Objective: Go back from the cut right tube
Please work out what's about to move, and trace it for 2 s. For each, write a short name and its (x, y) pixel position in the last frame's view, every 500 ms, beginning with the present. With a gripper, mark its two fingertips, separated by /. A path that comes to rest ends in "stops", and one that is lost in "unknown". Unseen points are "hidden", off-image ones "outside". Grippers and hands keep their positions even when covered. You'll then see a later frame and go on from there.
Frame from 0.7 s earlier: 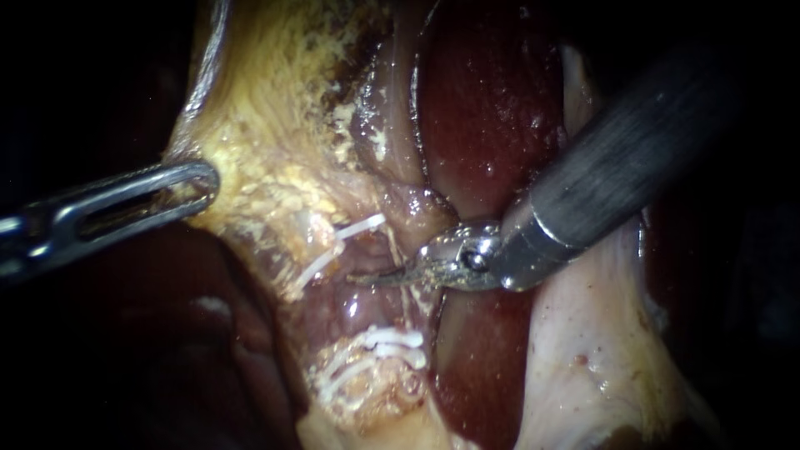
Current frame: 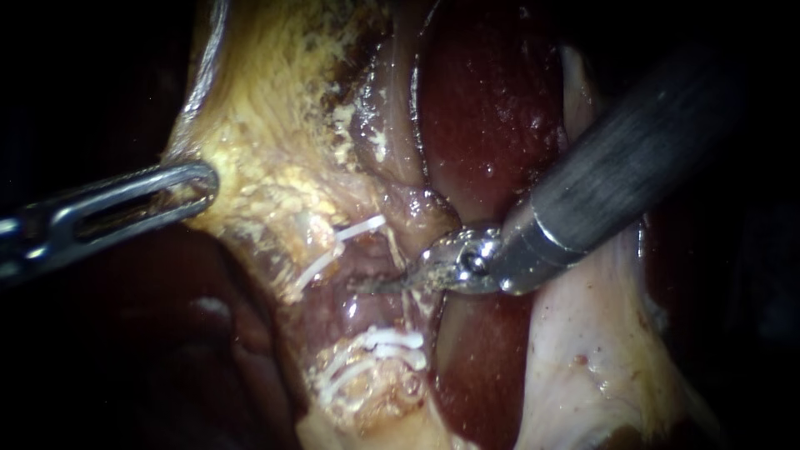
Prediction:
yellowish gallbladder: (288, 135) (288, 135) (288, 135) (293, 133) (314, 127)
left gripper: (216, 176)/(210, 194) (216, 176)/(210, 194) (217, 176)/(210, 193) (226, 173)/(220, 191) (256, 171)/(249, 190)
right gripper: (346, 283)/(348, 289) (370, 269)/(349, 306) (396, 271)/(392, 328) (450, 225)/(461, 293) (468, 211)/(482, 283)

